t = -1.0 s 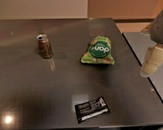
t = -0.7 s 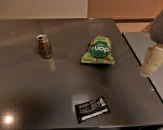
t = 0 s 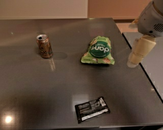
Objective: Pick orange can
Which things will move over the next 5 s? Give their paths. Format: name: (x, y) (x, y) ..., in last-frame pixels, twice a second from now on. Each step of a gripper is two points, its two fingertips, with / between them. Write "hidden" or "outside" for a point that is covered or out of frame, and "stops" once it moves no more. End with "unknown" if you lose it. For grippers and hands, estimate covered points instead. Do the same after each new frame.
robot gripper: (131, 65)/(130, 26) (113, 58)/(114, 23) (96, 53)/(99, 22) (84, 52)/(90, 23) (74, 52)/(81, 24) (65, 52)/(74, 26) (59, 53)/(67, 28) (52, 52)/(60, 29) (46, 52)/(55, 29) (43, 52)/(51, 31) (40, 52)/(47, 33)

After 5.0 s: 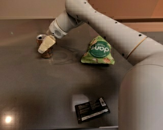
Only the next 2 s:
orange soda can: (45, 46) (45, 45) (47, 41) (49, 37) (52, 32)
robot gripper: (40, 52)/(47, 33) (41, 47)/(45, 36) (43, 43)/(47, 32) (46, 39)/(50, 27) (49, 34)/(52, 21)

